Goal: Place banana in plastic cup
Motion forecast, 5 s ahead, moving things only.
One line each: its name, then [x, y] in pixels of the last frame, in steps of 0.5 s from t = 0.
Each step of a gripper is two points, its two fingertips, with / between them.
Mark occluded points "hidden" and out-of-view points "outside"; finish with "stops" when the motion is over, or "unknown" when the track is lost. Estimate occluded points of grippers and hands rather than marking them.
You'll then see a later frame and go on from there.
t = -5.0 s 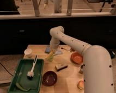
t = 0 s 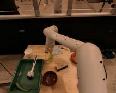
robot gripper: [47, 52]/[51, 52] [47, 52]/[51, 52] [47, 52]/[51, 52] [47, 52]/[51, 52] [47, 52]/[51, 53] [46, 52]/[54, 53] [44, 52]/[56, 52] stops

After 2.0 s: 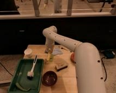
robot gripper: [47, 52]/[51, 53] [46, 52]/[54, 53] [44, 52]/[56, 52] stops

